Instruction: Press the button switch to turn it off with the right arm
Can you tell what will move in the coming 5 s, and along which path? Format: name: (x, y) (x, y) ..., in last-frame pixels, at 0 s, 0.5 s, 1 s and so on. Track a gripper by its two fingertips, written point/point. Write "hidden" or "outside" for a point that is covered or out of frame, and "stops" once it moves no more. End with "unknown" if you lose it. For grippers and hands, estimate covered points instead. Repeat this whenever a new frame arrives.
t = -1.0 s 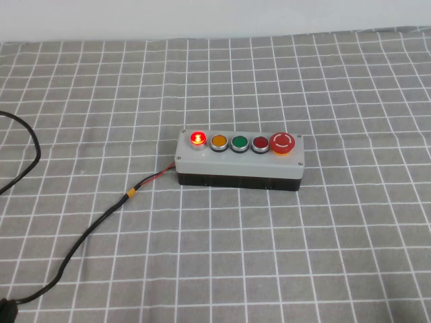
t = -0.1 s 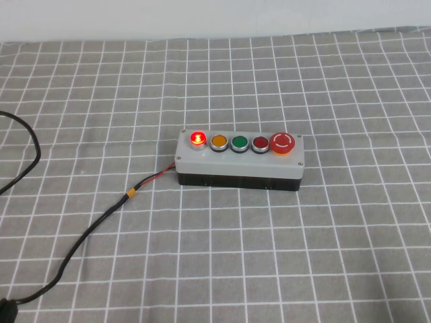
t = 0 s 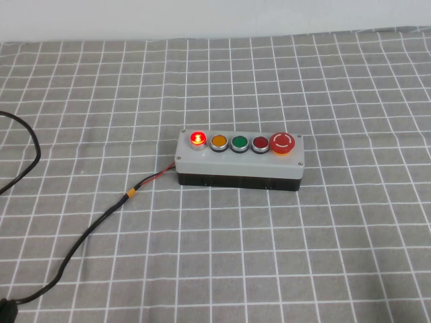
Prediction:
robot's right gripper: outside outside outside outside (304, 59)/(304, 59) (212, 113)/(212, 113) (195, 124)/(195, 124) (196, 132)/(196, 131) (196, 130)/(196, 130) outside (356, 39)/(356, 39)

